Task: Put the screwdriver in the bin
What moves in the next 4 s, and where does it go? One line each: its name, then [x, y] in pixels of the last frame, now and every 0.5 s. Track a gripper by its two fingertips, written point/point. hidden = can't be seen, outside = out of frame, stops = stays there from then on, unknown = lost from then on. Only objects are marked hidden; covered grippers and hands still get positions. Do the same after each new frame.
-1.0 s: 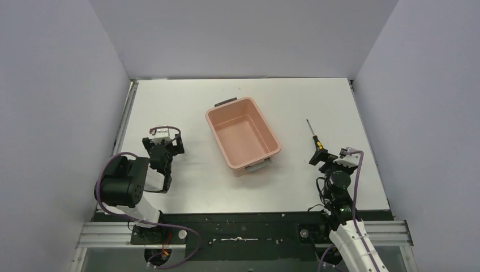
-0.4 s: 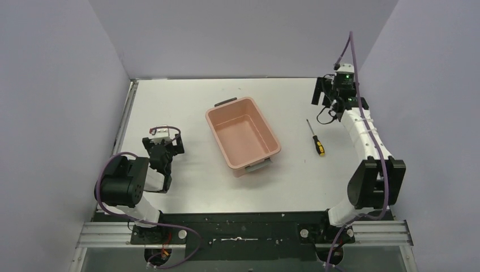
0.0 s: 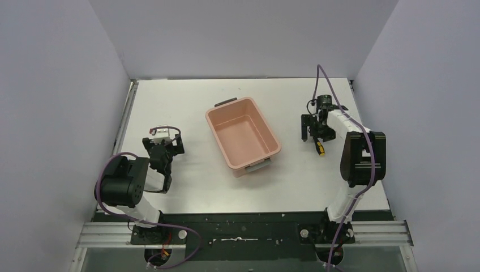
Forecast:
yellow and black screwdriver: [316, 137] [316, 134] [316, 103] [257, 112] [241, 142] [240, 147] stops
right gripper: [304, 140]/[332, 139] [312, 139]/[323, 138] [313, 111]/[320, 111] [256, 122]/[263, 120] [241, 149]/[250, 147] [238, 151]/[256, 146] [250, 124]/[284, 120] [293, 128]/[332, 131] [302, 148]/[338, 155]

